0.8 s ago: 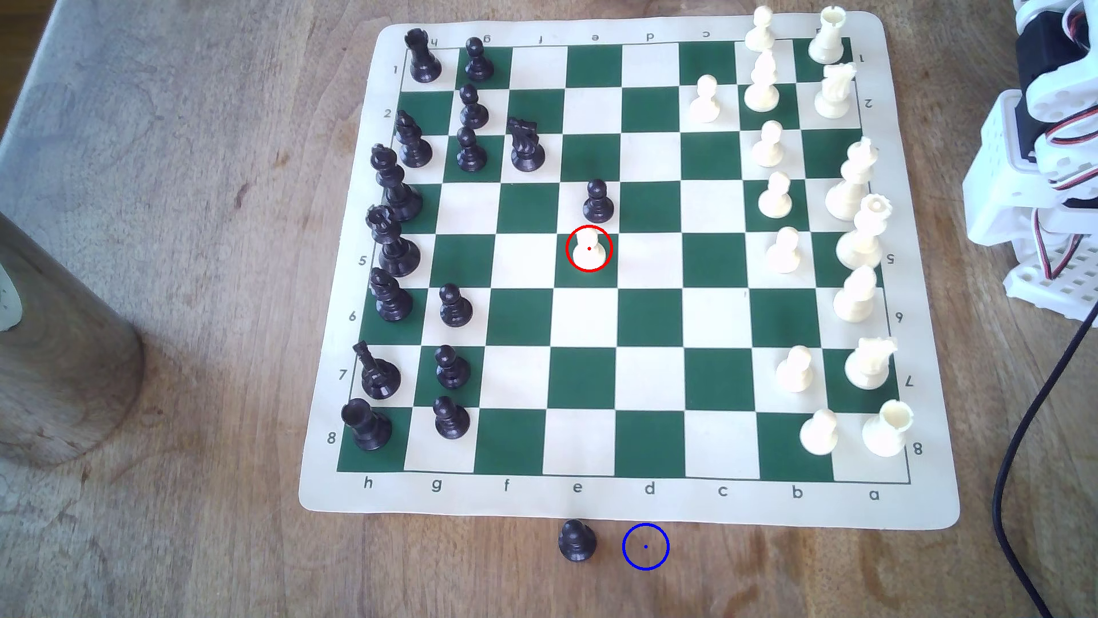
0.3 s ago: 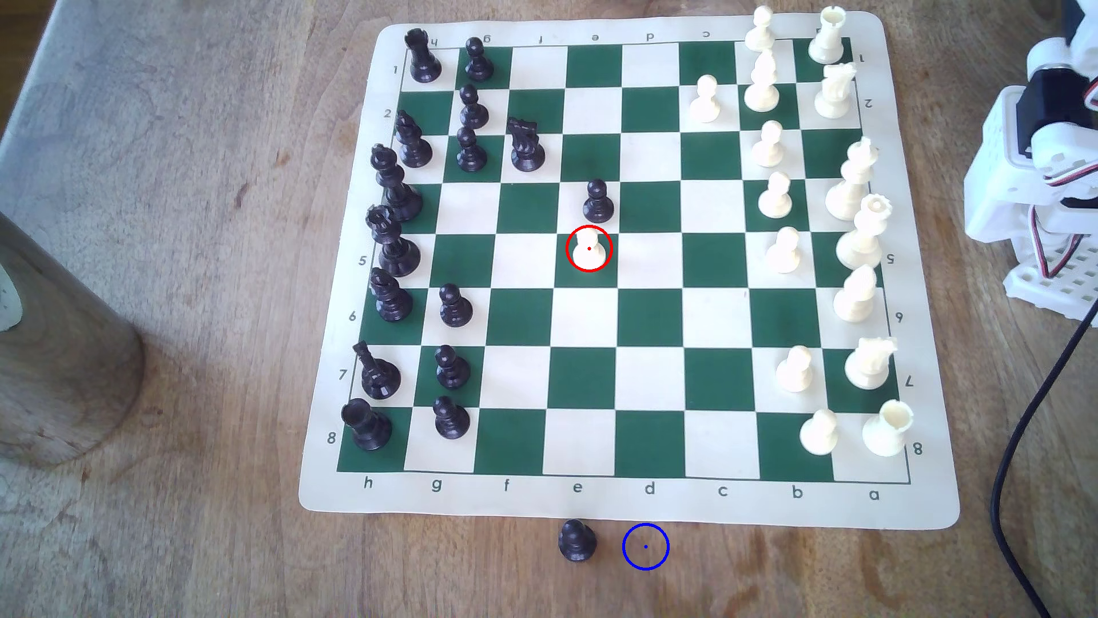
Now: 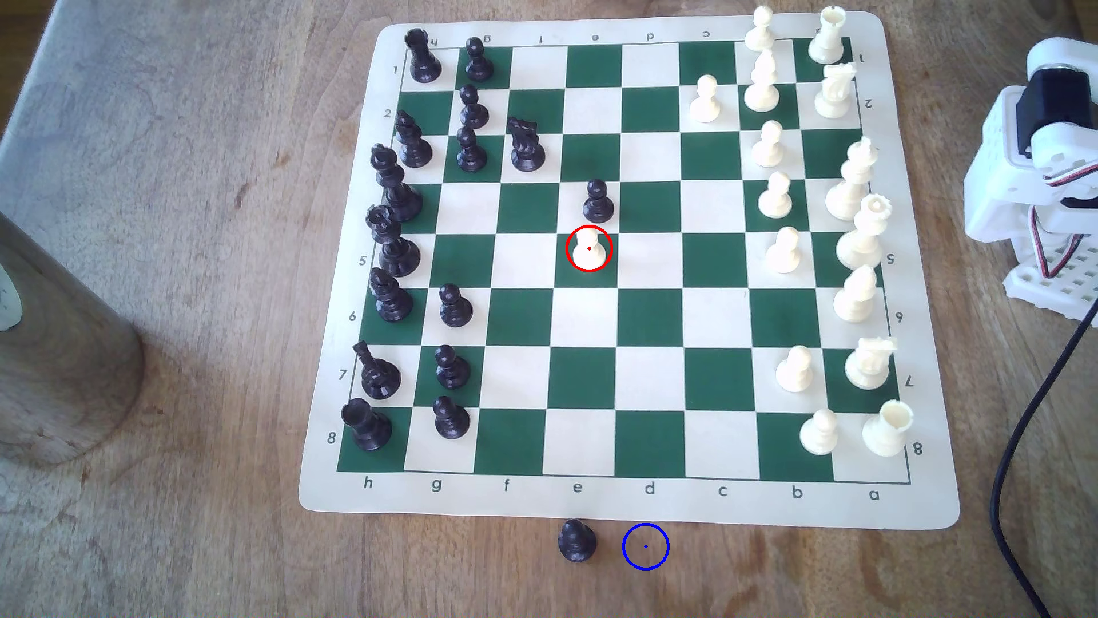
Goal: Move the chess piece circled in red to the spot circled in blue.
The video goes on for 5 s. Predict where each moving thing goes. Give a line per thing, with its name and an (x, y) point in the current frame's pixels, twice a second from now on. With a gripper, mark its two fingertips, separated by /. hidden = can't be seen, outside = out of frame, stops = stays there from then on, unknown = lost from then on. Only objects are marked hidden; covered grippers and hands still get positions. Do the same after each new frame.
white pawn: (588, 251) (588, 251) (588, 251) (588, 251) (588, 251) (588, 251) (588, 251) (588, 251) (588, 251) (588, 251) (593, 227)
gripper: outside outside (810, 110)/(810, 100) (751, 157)/(756, 135) (676, 182)/(677, 155) (613, 220)/(614, 192) (590, 234)/(592, 204) (572, 234)/(575, 206) (572, 257)/(574, 232) (567, 258)/(567, 248) (572, 237)/(573, 228)

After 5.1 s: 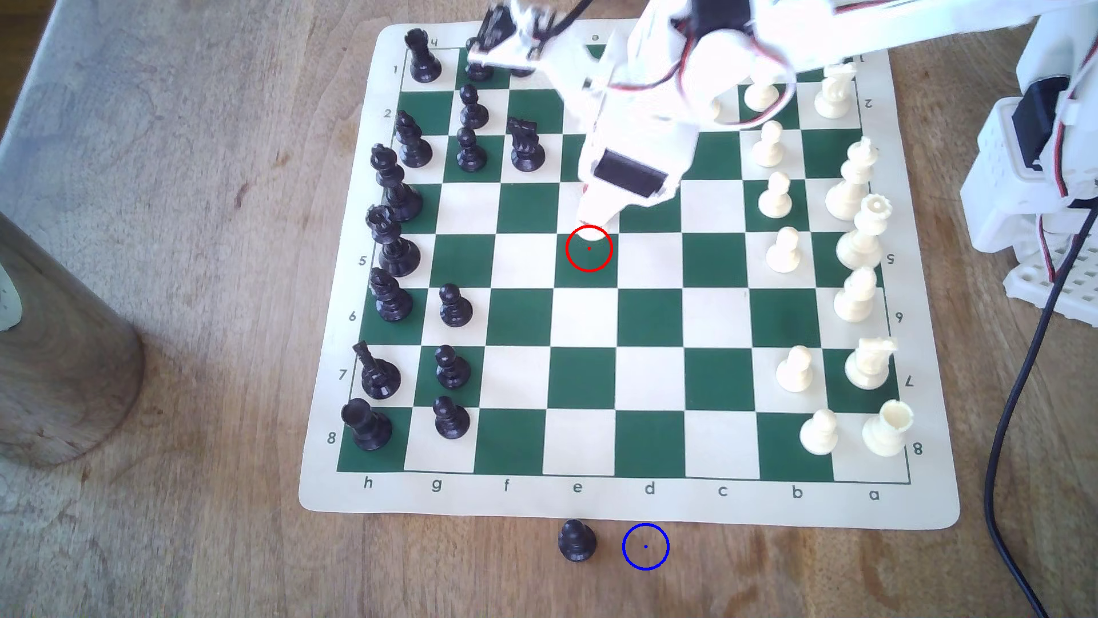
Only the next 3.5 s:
white pawn: (594, 221) (664, 281) (688, 442) (677, 524) (660, 542) (658, 535) stops
gripper: (574, 222)/(575, 213) (663, 292)/(660, 280) (689, 456)/(683, 444) (684, 545)/(677, 533) (661, 569)/(655, 557) (657, 554)/(651, 542) (666, 550)/(653, 521) (698, 527)/(673, 475)

